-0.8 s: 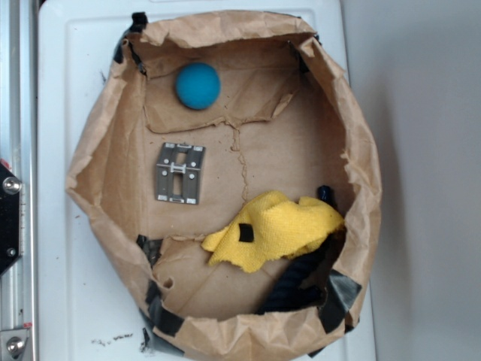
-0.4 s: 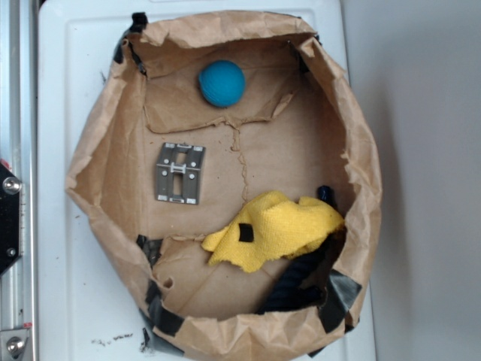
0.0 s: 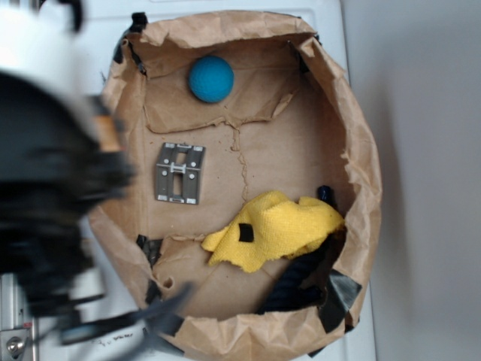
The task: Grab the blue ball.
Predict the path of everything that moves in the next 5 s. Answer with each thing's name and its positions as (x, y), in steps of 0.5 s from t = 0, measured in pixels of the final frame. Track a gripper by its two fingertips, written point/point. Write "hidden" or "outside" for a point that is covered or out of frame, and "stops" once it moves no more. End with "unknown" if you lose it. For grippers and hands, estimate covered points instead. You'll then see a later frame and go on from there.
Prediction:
blue ball: (211, 79) hidden hidden hidden (216, 83) (214, 84) (215, 84) hidden hidden hidden (223, 83)
black robot gripper: outside (178, 99)/(242, 161) (185, 87)/(249, 140) (188, 83)/(252, 132) (178, 93)/(240, 142) (171, 96)/(229, 145) (184, 85)/(240, 133) (204, 76)/(259, 124) (209, 78)/(259, 124) (205, 83)/(252, 126) (201, 88)/(240, 124)

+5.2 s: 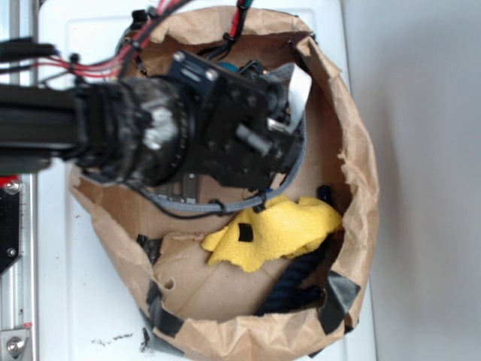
blue ball: (223, 83) hidden hidden (207, 93) hidden (213, 89) hidden hidden (221, 90) (225, 88) (229, 98)
black robot gripper: (203, 90)/(237, 120) (212, 81)/(241, 107) (212, 93)/(243, 121) (207, 117)/(239, 148) (196, 135)/(232, 169) (172, 115)/(233, 176) (188, 86)/(253, 153) (198, 68)/(256, 127) (208, 65)/(253, 110) (212, 69)/(247, 102) (215, 78)/(249, 110)

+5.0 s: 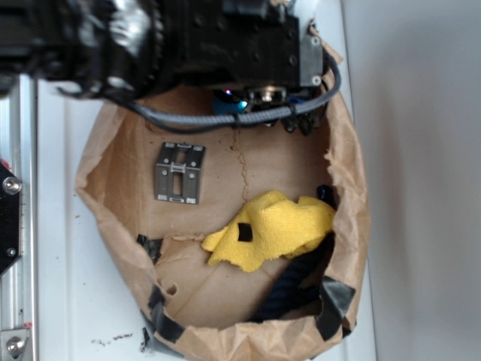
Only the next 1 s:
blue ball: (229, 98) (229, 125) (223, 180)
black robot gripper: (215, 78)/(249, 110) (214, 104)/(249, 135) (211, 156)/(247, 190)

